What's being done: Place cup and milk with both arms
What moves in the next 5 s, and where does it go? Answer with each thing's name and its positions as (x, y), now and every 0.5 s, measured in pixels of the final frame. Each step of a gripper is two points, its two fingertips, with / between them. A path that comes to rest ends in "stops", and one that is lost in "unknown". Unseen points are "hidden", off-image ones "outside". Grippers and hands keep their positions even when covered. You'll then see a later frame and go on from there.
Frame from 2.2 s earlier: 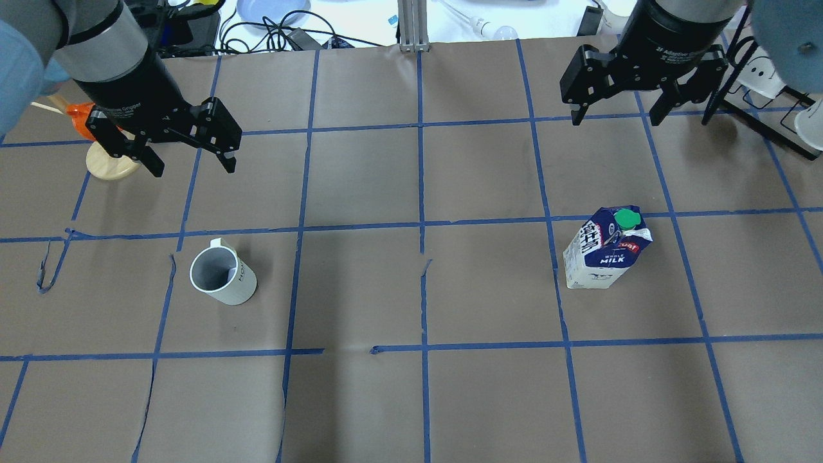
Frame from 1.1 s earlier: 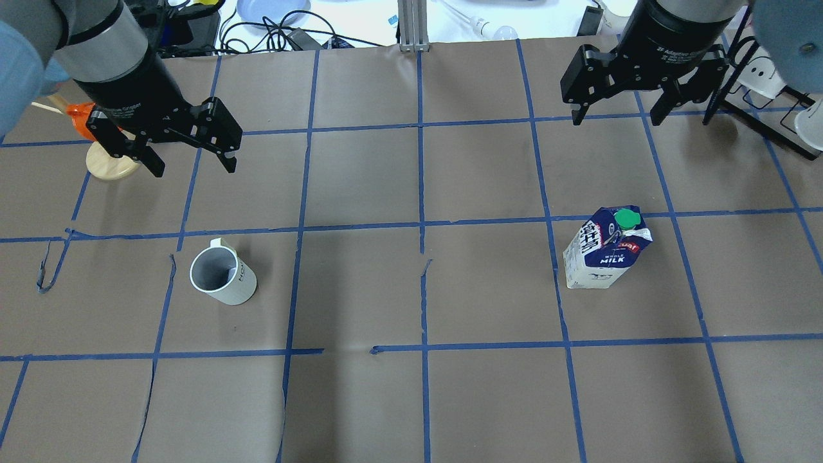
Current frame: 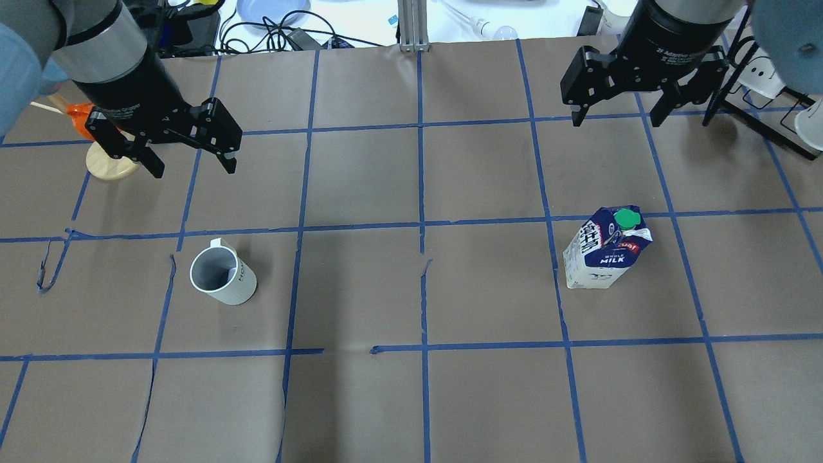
white mug: (224, 274) (224, 274) (224, 274) (224, 274) (224, 274) (224, 274) (224, 274) (224, 274) (224, 269) (235, 246) (267, 196)
robot's left gripper: (164, 173)/(230, 168) (164, 173)/(230, 168) (162, 175)/(228, 170) (86, 197)/(157, 194) (119, 224)/(178, 213) (146, 255)/(200, 247) (170, 266)/(218, 264) (171, 276)/(215, 273) (192, 278)/(211, 276) (198, 255)/(201, 254) (203, 193)/(206, 192)
robot's right gripper: (578, 120)/(649, 121) (577, 120)/(649, 121) (577, 120)/(649, 121) (577, 121)/(648, 122) (577, 124)/(648, 125) (577, 138)/(646, 137) (584, 173)/(650, 167) (591, 207)/(653, 201) (607, 226)/(666, 224) (603, 225)/(654, 225) (600, 225)/(642, 226)

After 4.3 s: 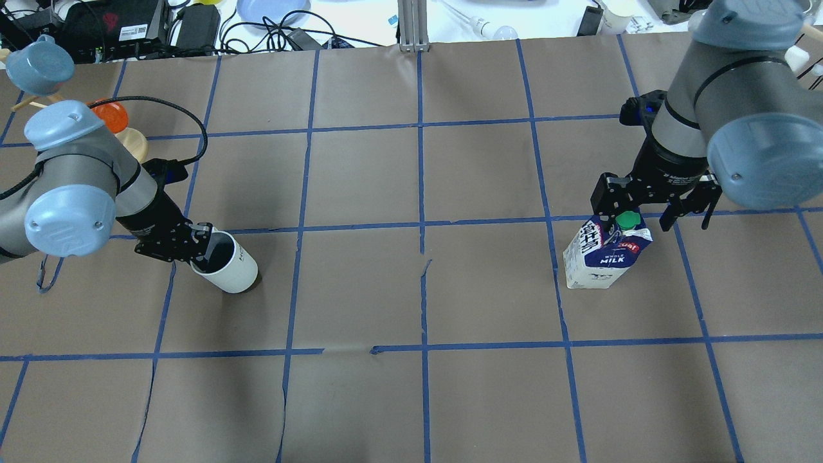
white mug: (225, 261) (257, 211) (289, 161) (337, 136) (392, 146) (409, 159) stops
blue and white milk carton: (604, 248) (605, 247) (606, 246) (606, 233) (594, 199) (573, 175) (556, 150) (501, 135) (466, 140) (454, 141) (456, 141)
robot's left gripper: (201, 266)/(203, 265) (195, 215)/(198, 214) (241, 159)/(243, 158) (317, 144)/(319, 143) (374, 156)/(375, 155) (394, 169)/(397, 166) (366, 166)/(397, 141) (293, 138)/(338, 114) (235, 122)/(289, 102) (189, 131)/(248, 114) (183, 158)/(244, 146)
robot's right gripper: (606, 226)/(660, 225) (600, 225)/(643, 226) (606, 226)/(635, 227) (613, 210)/(638, 210) (596, 173)/(622, 172) (576, 145)/(600, 144) (551, 113)/(574, 111) (495, 108)/(517, 107) (459, 114)/(480, 114) stops

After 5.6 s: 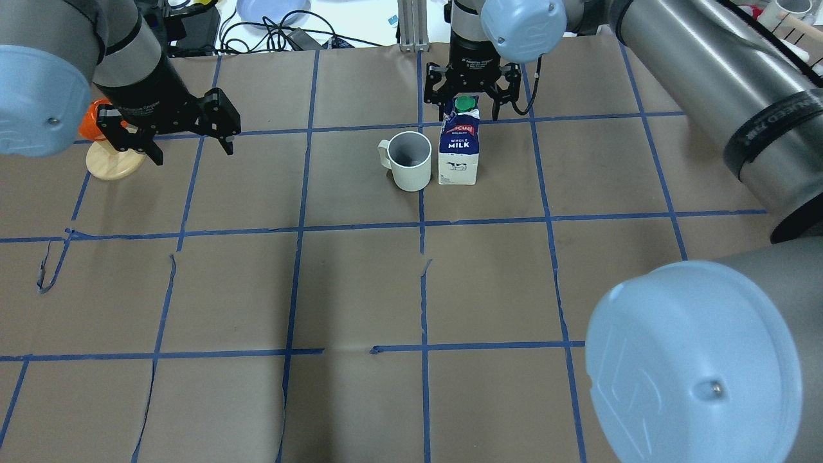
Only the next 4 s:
robot's left gripper: (164, 159)/(228, 149) (163, 155)/(227, 146) (178, 157)/(241, 145) (182, 159)/(245, 147) (183, 160)/(245, 148) (182, 161)/(245, 148) (182, 161)/(245, 149) (179, 162)/(242, 154) (174, 165)/(238, 158)
robot's right gripper: (447, 116)/(492, 116) (482, 86)/(541, 83) (550, 126)/(617, 119) (557, 128)/(625, 119) stops

